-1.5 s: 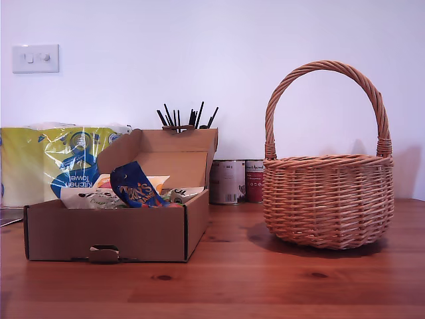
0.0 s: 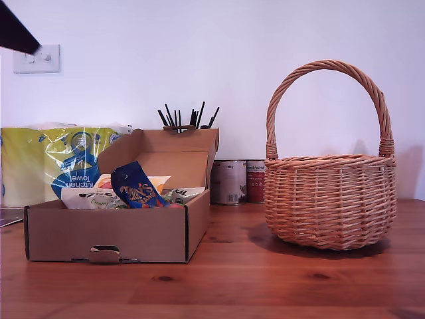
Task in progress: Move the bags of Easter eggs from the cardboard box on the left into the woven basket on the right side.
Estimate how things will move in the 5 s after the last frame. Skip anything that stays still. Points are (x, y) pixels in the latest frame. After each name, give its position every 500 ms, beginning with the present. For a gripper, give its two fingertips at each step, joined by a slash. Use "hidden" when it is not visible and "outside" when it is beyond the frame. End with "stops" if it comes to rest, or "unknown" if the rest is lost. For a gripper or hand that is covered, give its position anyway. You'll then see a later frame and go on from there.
blue Terry's chocolate bag: (144, 199) (145, 200) (145, 200) (155, 201) (155, 206) (162, 180) (181, 133) (231, 94) (298, 96) (312, 134) (306, 157)
red Maltesers bag: (126, 203) (126, 203) (126, 203) (127, 203) (129, 203) (133, 203) stops
left gripper: (39, 47)/(35, 53) (88, 106)/(73, 109) (137, 166)/(111, 164) (174, 186)/(145, 186) (176, 206)/(151, 206) (177, 182)/(160, 179) (190, 126)/(178, 124) (235, 83)/(224, 84) (298, 82)/(287, 86) (314, 112)/(304, 117) (321, 117)/(311, 126)

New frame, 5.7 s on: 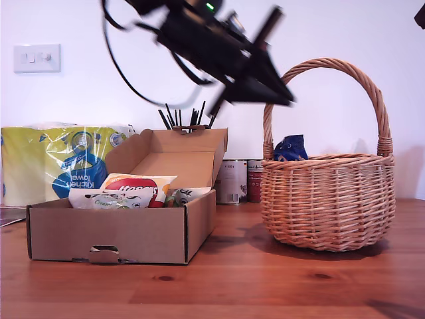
white and green Galaxy bag: (110, 215) (110, 215) (112, 215) (115, 215) (114, 215) (114, 214) (116, 215) (114, 217) (120, 167) (167, 106) (227, 99)
left gripper: (295, 100)/(291, 105) (174, 95)/(170, 97) (114, 95)/(110, 96) (112, 71)/(108, 74) (106, 114)/(102, 118) (121, 180)/(114, 181) (119, 221)/(111, 218) (113, 224)/(107, 221) (119, 160)/(113, 160) (162, 94)/(156, 95) (220, 89)/(213, 91)
right gripper: (414, 18)/(422, 29) (415, 19)/(423, 29) (415, 20)/(423, 30) (414, 26)/(422, 36) (414, 33)/(422, 43) (415, 35)/(423, 44) stops

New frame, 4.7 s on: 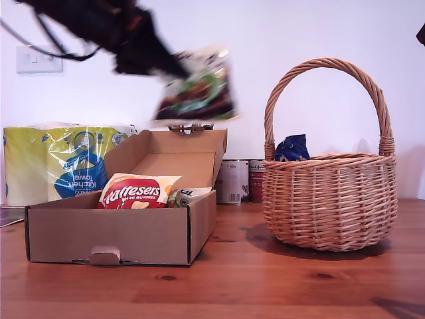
white and green Galaxy bag: (197, 86) (247, 108) (296, 129) (326, 149) (323, 168) (321, 176) stops
left gripper: (189, 75)/(182, 77) (241, 99)/(234, 100) (294, 123)/(286, 123) (326, 135)/(315, 136) (325, 127)/(309, 132) (261, 125)/(247, 129) (154, 125)/(147, 128) (131, 146)/(125, 146) (129, 171)/(122, 169) (127, 196)/(119, 193) (133, 206)/(119, 199)

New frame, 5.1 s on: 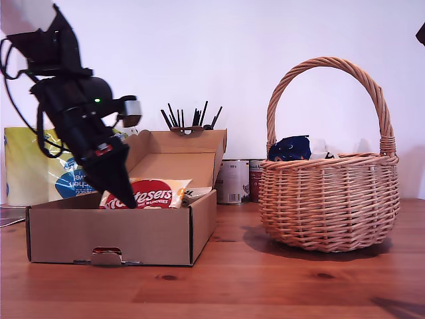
red Maltesers bag: (141, 207) (153, 203) (160, 195) (181, 151) (240, 99) (297, 99) (321, 122) (334, 143) (328, 156) stops
left gripper: (135, 207)/(119, 199) (153, 211)/(134, 205) (154, 205)/(141, 200) (175, 158)/(165, 154) (235, 101)/(225, 100) (288, 100)/(278, 102) (311, 123)/(301, 124) (328, 145)/(315, 148) (321, 145)/(301, 152) (299, 107)/(278, 118) (183, 129)/(167, 130)

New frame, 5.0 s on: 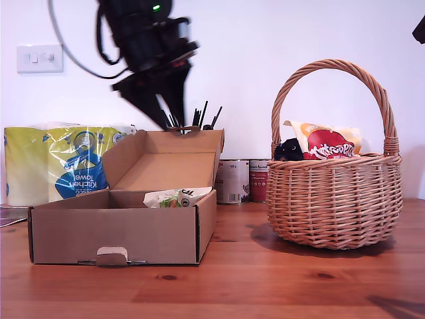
white and green Galaxy bag: (177, 209) (177, 209) (177, 209) (177, 209) (176, 196) (184, 132) (243, 78) (246, 44) (232, 31) (257, 57) (312, 94)
left gripper: (183, 129)/(167, 130) (196, 162)/(155, 167) (191, 203)/(146, 206) (190, 223)/(149, 226) (177, 208)/(157, 209) (190, 142)/(169, 144) (254, 80)/(228, 93) (258, 44)/(232, 58) (249, 31)/(222, 46) (277, 64)/(249, 76) (332, 110)/(303, 117)
right gripper: (412, 33)/(421, 43) (411, 31)/(420, 41) (410, 31)/(420, 41) (410, 31)/(420, 41) (411, 31)/(420, 41) (411, 31)/(420, 41) (411, 33)/(419, 44) (409, 45)/(418, 54) (408, 48)/(417, 58) stops

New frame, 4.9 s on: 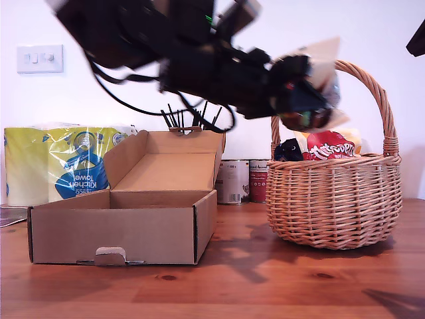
red Maltesers bag: (327, 156) hidden hidden hidden hidden (315, 171) stops
white and green Galaxy bag: (311, 90) (319, 109) (327, 127) (335, 142) (342, 144) (347, 144) stops
left gripper: (330, 106)/(302, 113) (340, 125)/(307, 133) (350, 143)/(312, 153) (356, 152)/(314, 163) (342, 119)/(306, 131) (314, 89)/(294, 98) (247, 94)/(241, 98) (152, 78)/(148, 83) (62, 47)/(58, 53) outside outside
right gripper: (406, 47)/(415, 56) (406, 47)/(415, 56) (406, 47)/(415, 56) (406, 47)/(415, 56) (406, 47)/(415, 56) (407, 45)/(416, 54) (414, 35)/(420, 43) outside outside outside outside

